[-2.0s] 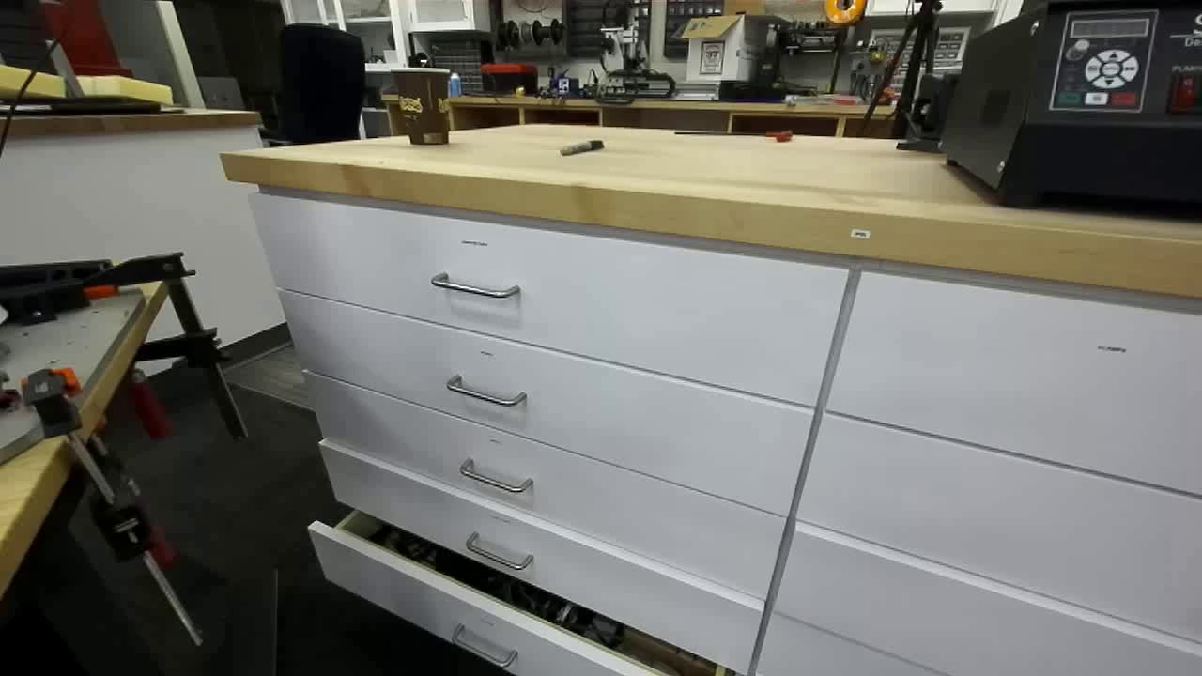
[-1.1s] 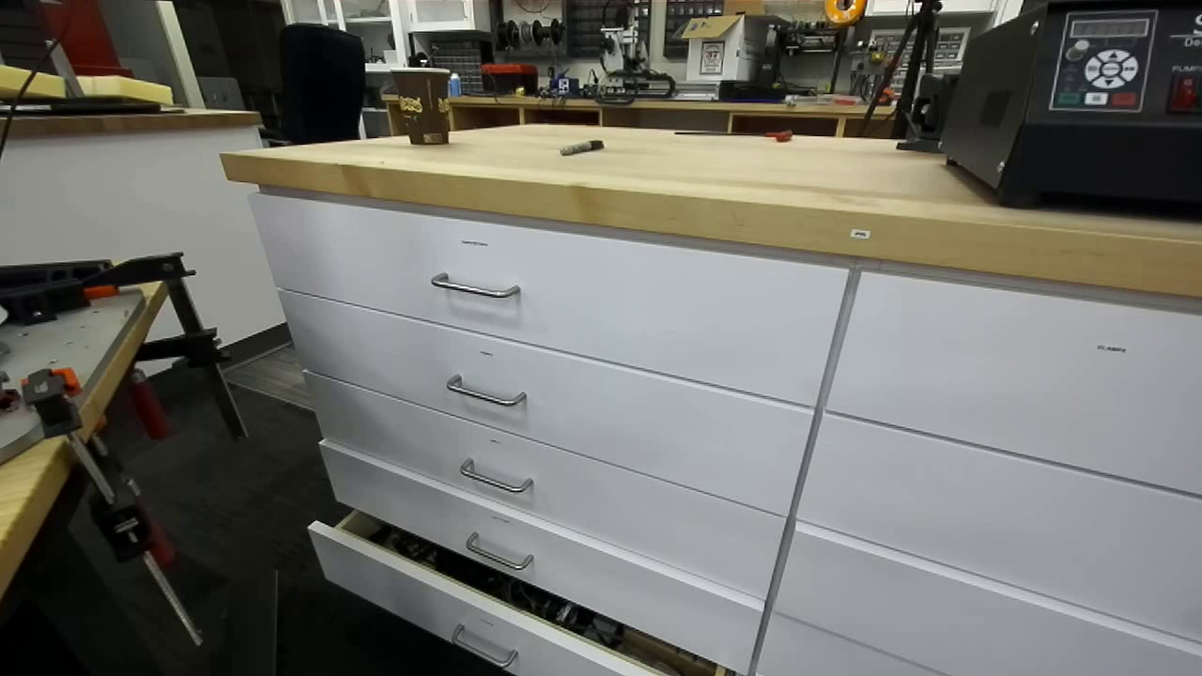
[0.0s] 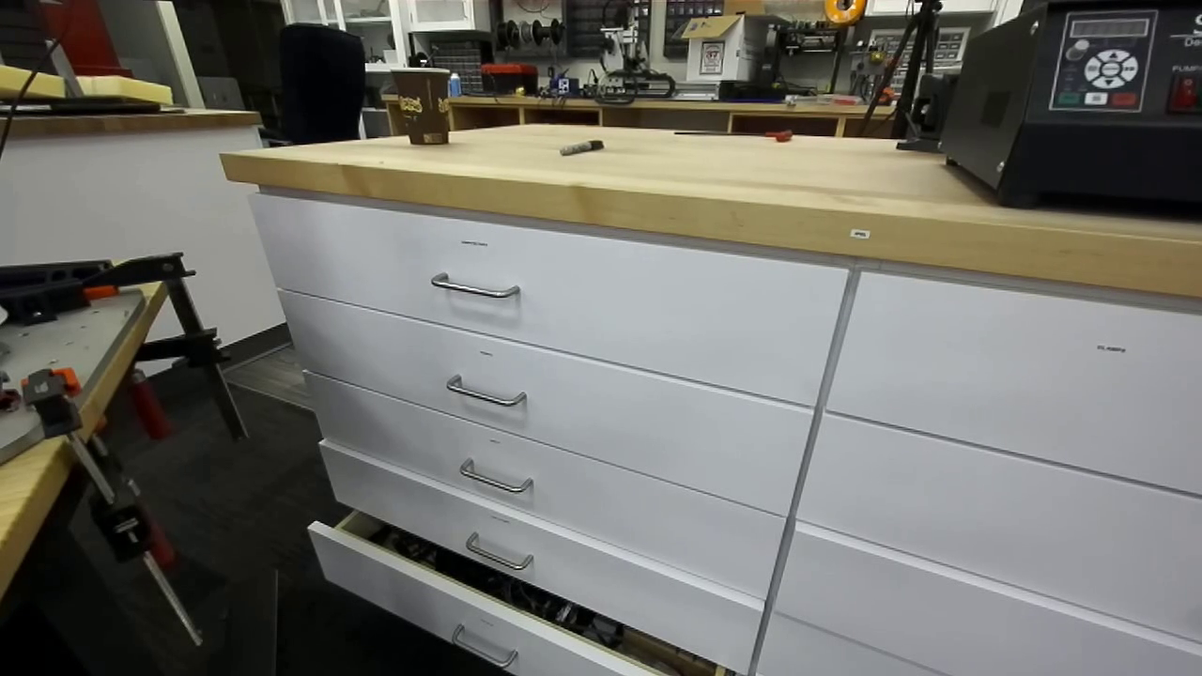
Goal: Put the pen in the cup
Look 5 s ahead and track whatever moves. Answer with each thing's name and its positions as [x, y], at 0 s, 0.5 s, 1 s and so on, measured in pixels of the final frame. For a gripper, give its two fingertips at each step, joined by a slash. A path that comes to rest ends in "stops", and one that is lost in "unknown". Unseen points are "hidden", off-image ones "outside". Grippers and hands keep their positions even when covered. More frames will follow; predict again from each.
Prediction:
black two-finger gripper: outside outside [443, 62]/[496, 66] [493, 97]/[549, 101] [539, 113]/[595, 118] [559, 137]/[606, 146] [573, 144]/[594, 148] [569, 135]/[590, 141] [569, 138]/[585, 143] [568, 139]/[583, 145] [558, 137]/[590, 146]

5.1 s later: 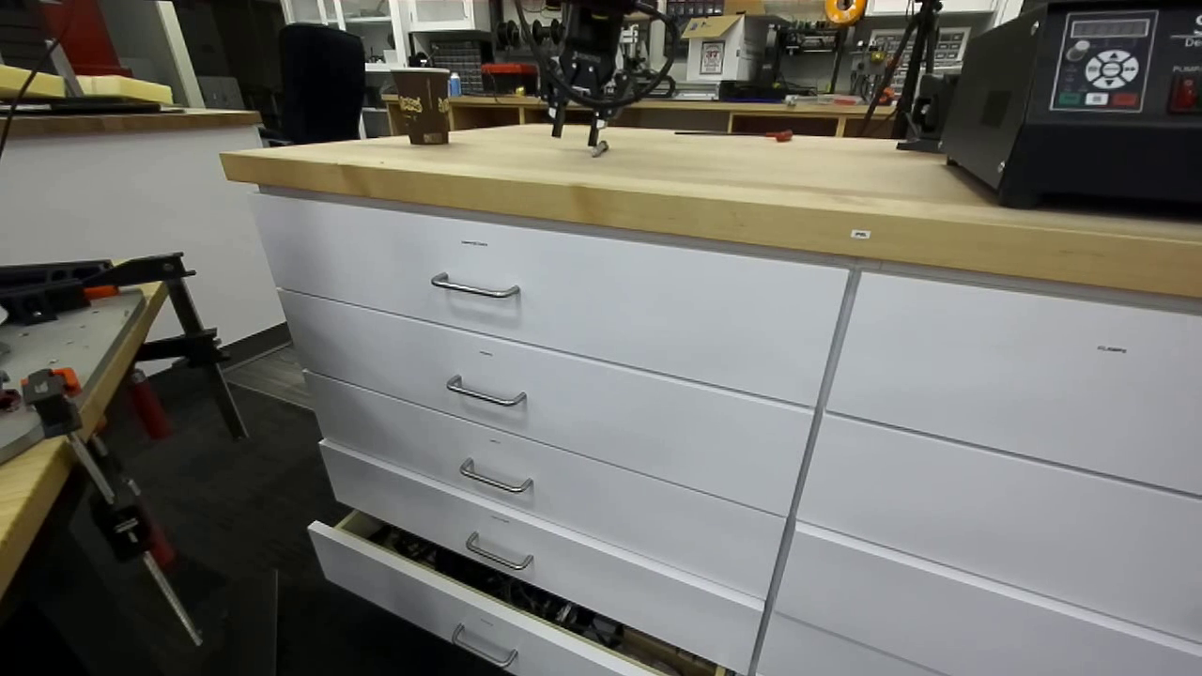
grey marker pen with black cap: [599, 150] [607, 150] [607, 150] [605, 150] [602, 150] [597, 150] [591, 150] [582, 136] [566, 108] [527, 65] [467, 45]
black two-finger gripper: [556, 137]/[592, 146] [548, 124]/[603, 138] [550, 131]/[605, 145] [561, 142]/[602, 146] [567, 144]/[602, 147] [574, 147]/[601, 149] [582, 149]/[599, 152] [577, 137]/[591, 139] [561, 109]/[574, 111] [521, 65]/[534, 67] [462, 44]/[475, 46]

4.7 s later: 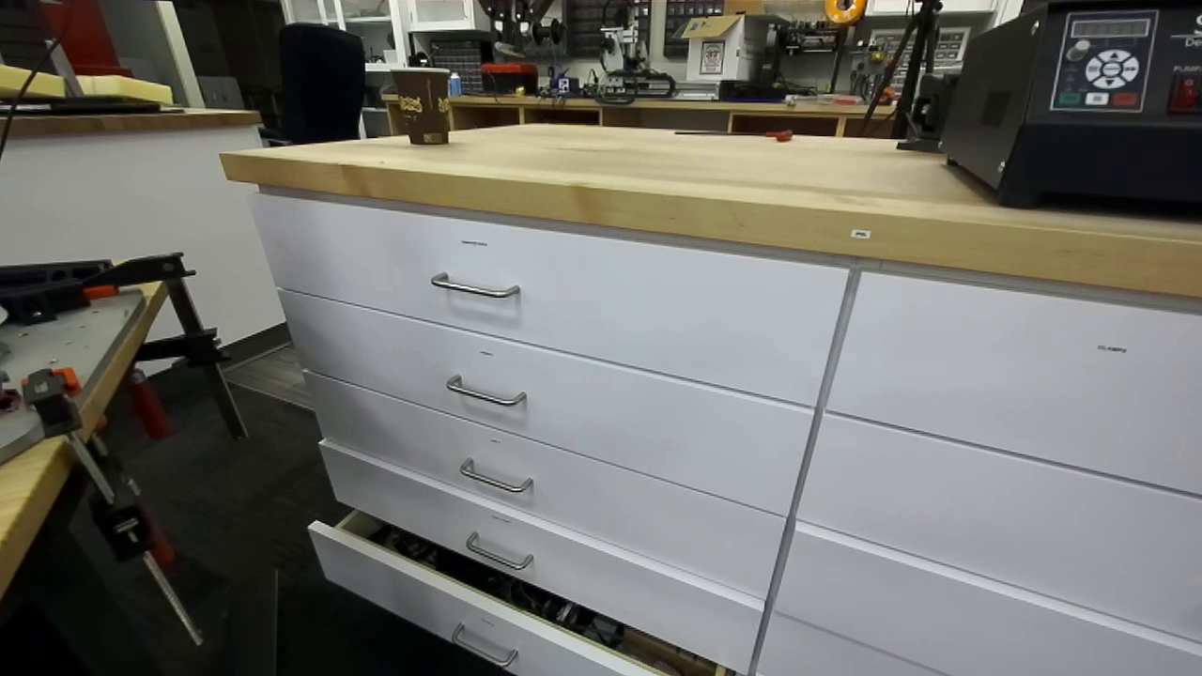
grey marker pen with black cap: [511, 51] [446, 42] [424, 52] [416, 57] [414, 58] [414, 59] [415, 61] [415, 62] [416, 64] [417, 66] hidden
black two-finger gripper: [505, 51]/[518, 53] [440, 40]/[453, 42] [419, 50]/[432, 52] [410, 55]/[423, 57] [409, 56]/[422, 58] [408, 57]/[421, 59] [408, 58]/[421, 60] [408, 58]/[421, 60] [408, 59]/[423, 61] [406, 60]/[432, 63] [405, 60]/[450, 63]

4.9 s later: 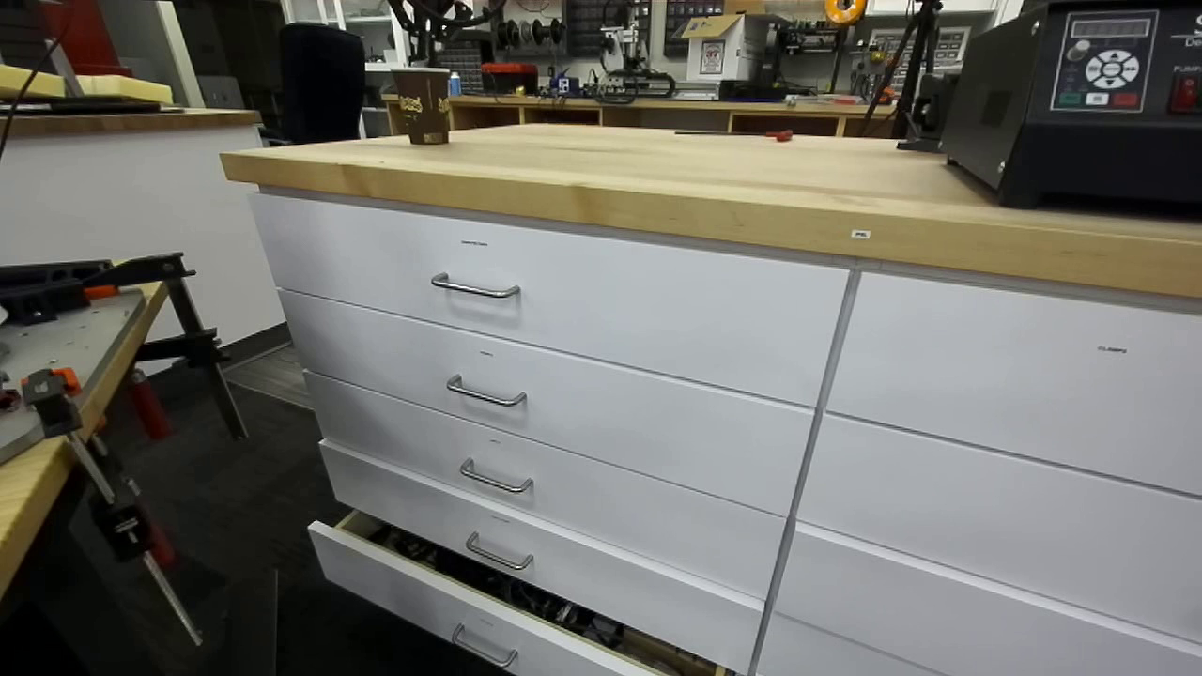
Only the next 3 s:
black two-finger gripper: [402, 60]/[447, 64] [424, 57]/[472, 59] [446, 53]/[496, 53] [449, 53]/[500, 53] [439, 51]/[489, 50] [425, 48]/[473, 47] [411, 46]/[457, 44]

